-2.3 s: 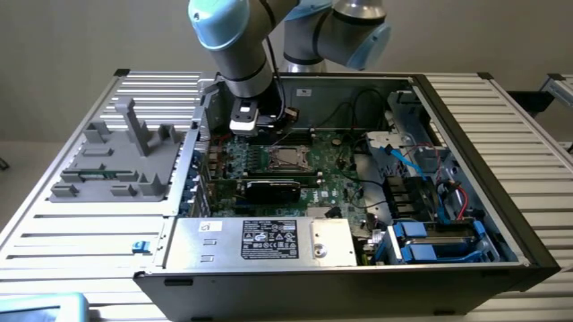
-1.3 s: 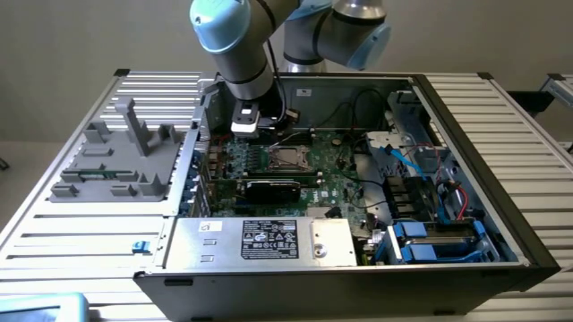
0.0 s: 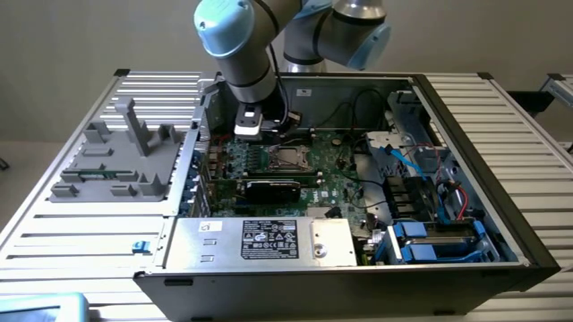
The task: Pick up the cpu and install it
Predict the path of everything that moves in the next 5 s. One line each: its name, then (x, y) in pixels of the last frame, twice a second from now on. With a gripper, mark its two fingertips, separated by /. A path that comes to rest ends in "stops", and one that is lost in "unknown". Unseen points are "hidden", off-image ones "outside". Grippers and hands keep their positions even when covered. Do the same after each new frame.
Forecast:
gripper: (280, 141)/(280, 141) (281, 141)/(281, 141) (281, 143)/(281, 143) (282, 143)/(282, 143) (283, 143)/(283, 143) (284, 144)/(284, 144) (285, 144)/(285, 144) (286, 144)/(286, 144) (288, 144)/(289, 144) stops

